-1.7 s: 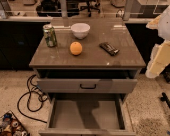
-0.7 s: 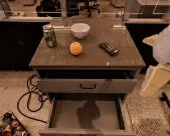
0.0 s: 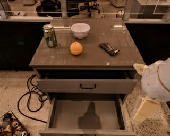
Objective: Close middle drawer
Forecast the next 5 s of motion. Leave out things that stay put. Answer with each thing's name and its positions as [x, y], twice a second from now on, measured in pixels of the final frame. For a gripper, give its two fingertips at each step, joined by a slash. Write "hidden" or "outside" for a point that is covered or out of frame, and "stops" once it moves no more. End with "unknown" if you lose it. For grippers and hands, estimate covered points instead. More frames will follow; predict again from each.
robot gripper: [134, 65]/[132, 121] [130, 72]/[129, 127] [127, 78]/[124, 133] [122, 86]/[120, 135] [118, 100]/[116, 135] [116, 114]/[113, 135] [113, 123]/[111, 135] [111, 129]/[109, 135] [109, 129]/[108, 135] [105, 131]/[105, 135] [102, 135]/[102, 135]

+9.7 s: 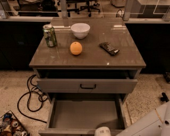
grey middle drawer: [87, 115] [87, 111] [87, 108] [87, 105] [87, 103] [87, 101] [87, 100] [87, 98] [87, 96] [87, 93] [87, 92]
robot gripper: outside outside outside [97, 125]/[98, 128] [100, 122]/[100, 125] [102, 120]/[103, 123] [103, 118]/[103, 121] [101, 116]/[102, 118] [97, 112]/[98, 115] [96, 110]/[96, 112] [96, 108]/[97, 111]

